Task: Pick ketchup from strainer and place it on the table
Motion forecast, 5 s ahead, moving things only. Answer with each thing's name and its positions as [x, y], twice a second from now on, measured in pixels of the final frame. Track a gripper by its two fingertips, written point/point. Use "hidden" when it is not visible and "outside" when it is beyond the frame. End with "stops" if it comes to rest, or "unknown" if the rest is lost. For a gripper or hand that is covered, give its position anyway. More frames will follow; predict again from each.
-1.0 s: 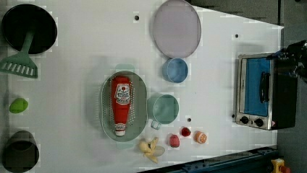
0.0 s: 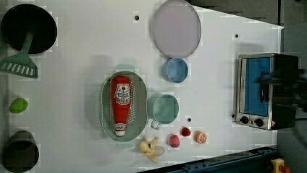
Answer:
red ketchup bottle: [121, 103] [121, 103] [121, 103] [121, 103] [121, 103] [121, 102] [125, 101] [139, 98] [153, 96] [197, 67] [239, 56]
black robot gripper: [254, 80]/[265, 81] [183, 105]/[194, 107] [146, 115]/[158, 119] [124, 118]/[137, 121] [114, 117]/[130, 118] [109, 108]/[125, 110] [116, 100]/[129, 101] [129, 97]/[141, 98] [142, 93]/[153, 94] [188, 64]/[198, 65] [232, 52]/[241, 53]

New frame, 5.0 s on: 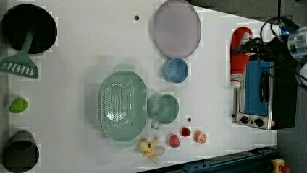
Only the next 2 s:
red ketchup bottle: [240, 55] [229, 69] [213, 79] [198, 82] [198, 83]
black robot gripper: [233, 51]/[242, 52] [222, 66]/[231, 67] [207, 77]/[215, 78] [194, 80]/[205, 82] [198, 81]/[213, 87]

